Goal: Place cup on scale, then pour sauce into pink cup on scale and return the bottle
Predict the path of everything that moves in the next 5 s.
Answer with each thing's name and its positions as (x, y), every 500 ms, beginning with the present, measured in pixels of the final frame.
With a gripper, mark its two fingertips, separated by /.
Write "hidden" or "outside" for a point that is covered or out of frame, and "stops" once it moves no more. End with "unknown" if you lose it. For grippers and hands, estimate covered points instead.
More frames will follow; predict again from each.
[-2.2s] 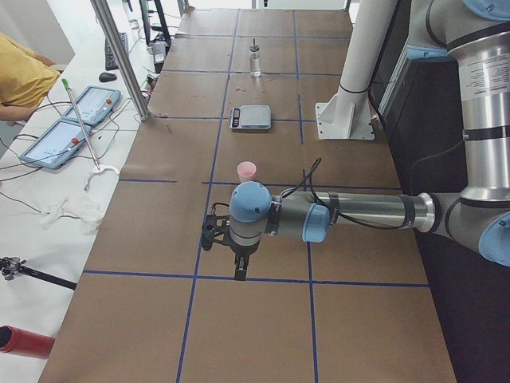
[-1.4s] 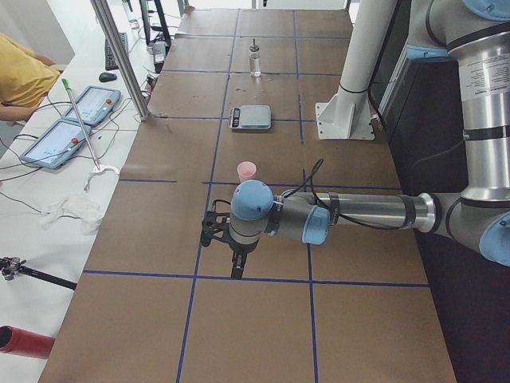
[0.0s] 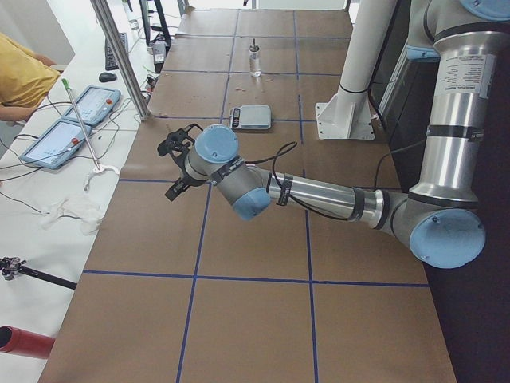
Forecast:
pink cup: hidden hidden hidden (247, 173) (247, 173) (245, 164) (244, 145) (245, 115) (248, 108) (251, 107) (254, 106)
robot's left gripper: (174, 192)/(195, 173) (180, 174)/(200, 158) (211, 170)/(222, 151) (233, 182)/(237, 164) (242, 184)/(244, 174) (243, 177)/(244, 176) (240, 150)/(240, 149) (244, 116)/(244, 116) (251, 108)/(251, 108) (252, 106)/(252, 105) (252, 110)/(253, 100)

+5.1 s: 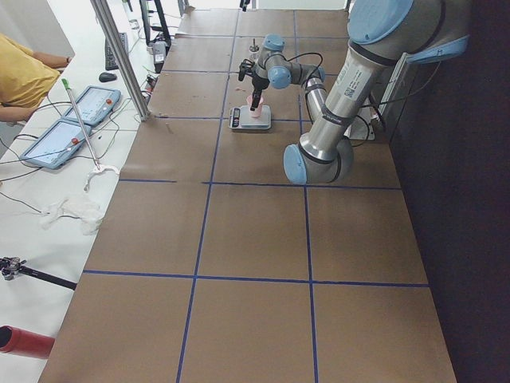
robot's left gripper: (252, 110)/(253, 99) (239, 119)/(247, 107) (203, 158)/(217, 146) (179, 251)/(200, 229) (197, 291)/(216, 262) (209, 291)/(224, 261) (211, 280)/(227, 254) (210, 276)/(226, 250) stops
robot's right gripper: (244, 15)/(242, 12) (244, 16)/(242, 13) (246, 24)/(245, 21) (255, 29)/(254, 24) (263, 43)/(262, 36) (264, 56)/(262, 50) (263, 61)/(261, 54) (260, 66)/(258, 58) (258, 69)/(256, 61) (257, 69)/(255, 61) (254, 67)/(253, 61)

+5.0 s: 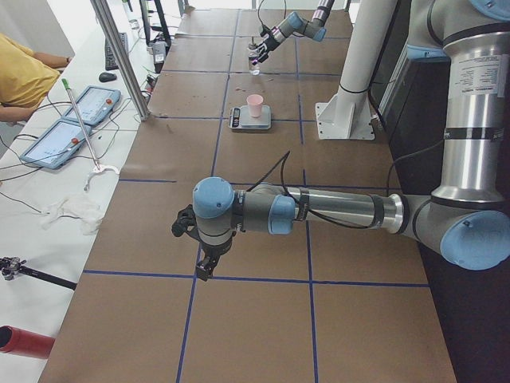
clear glass sauce bottle: (253, 58) (249, 56) (246, 54) (242, 51) (243, 62) (244, 73) (244, 74) (242, 71) (242, 70) stops
robot's right gripper: (254, 67)/(253, 61) (253, 63)/(251, 56) (249, 59)/(246, 52) (242, 64)/(240, 55) (247, 76)/(244, 64) (247, 85)/(243, 73) (244, 81)/(240, 70) (242, 77)/(238, 67) (240, 73)/(236, 65) stops

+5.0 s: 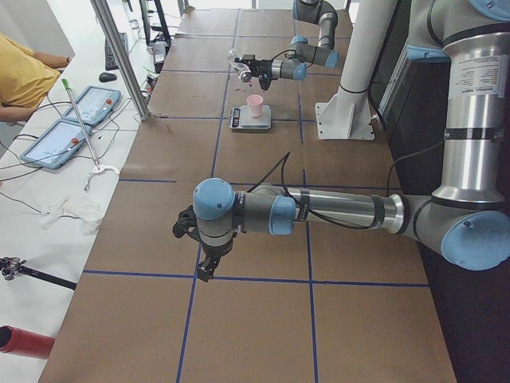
clear glass sauce bottle: (240, 67) (240, 67) (240, 67) (240, 67) (240, 68) (241, 69) (242, 72) (247, 67) (250, 64) (252, 62) (254, 62)
robot's right gripper: (239, 71)/(236, 63) (239, 71)/(236, 63) (239, 70)/(236, 63) (239, 70)/(236, 63) (239, 71)/(236, 62) (240, 78)/(237, 66) (244, 82)/(241, 70) (248, 77)/(246, 66) (250, 74)/(249, 66) (252, 70)/(252, 63) (254, 70)/(255, 64)

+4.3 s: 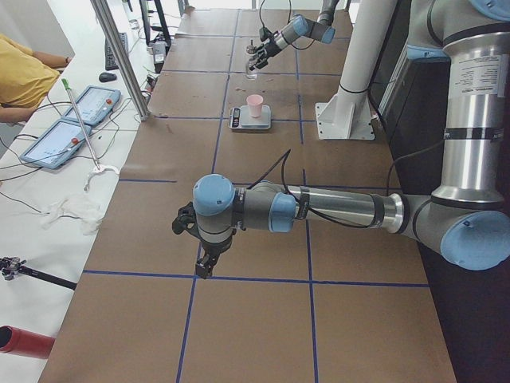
robot's right gripper: (251, 72)/(251, 64) (254, 69)/(254, 63) (254, 71)/(255, 65) (255, 72)/(255, 65) (256, 73)/(256, 64) (256, 73)/(256, 64) (260, 73)/(260, 64) (269, 72)/(268, 63) (273, 66)/(271, 56) (263, 51)/(259, 42) (258, 25)/(254, 18)

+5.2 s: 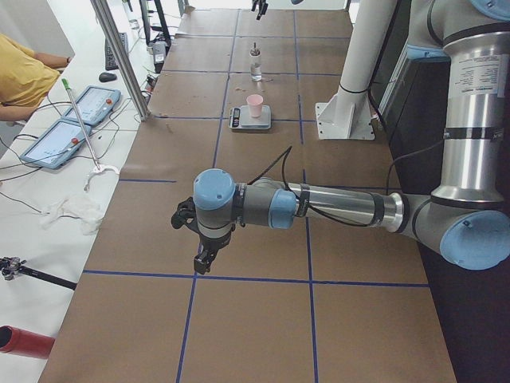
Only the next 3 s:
robot's left gripper: (207, 269)/(225, 244) (208, 270)/(225, 245) (209, 272)/(226, 247) (212, 278)/(228, 252) (217, 281)/(232, 255) stops
robot's right gripper: (257, 13)/(252, 6) (255, 4)/outside (268, 8)/(268, 0) stops

